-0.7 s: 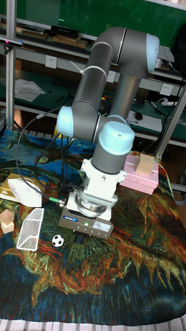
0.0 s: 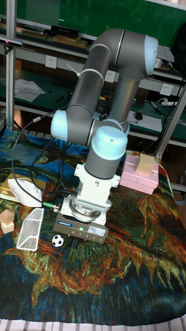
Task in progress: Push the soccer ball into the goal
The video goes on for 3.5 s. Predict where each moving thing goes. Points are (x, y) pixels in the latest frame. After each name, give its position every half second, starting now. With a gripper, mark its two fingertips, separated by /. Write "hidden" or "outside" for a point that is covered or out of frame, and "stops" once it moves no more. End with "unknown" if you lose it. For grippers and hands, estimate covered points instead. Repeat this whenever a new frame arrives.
small soccer ball: (58, 241) (54, 239) (48, 238) (38, 238) (32, 237) stops
white mesh toy goal: (31, 230) (31, 230) (30, 230) (28, 230) (27, 230) stops
robot gripper: (71, 248)/(74, 248) (63, 245)/(66, 245) (56, 242)/(59, 242) (46, 237)/(50, 238) (45, 232)/(48, 233) (54, 226)/(57, 226) (64, 219)/(67, 220) (70, 216)/(73, 217)

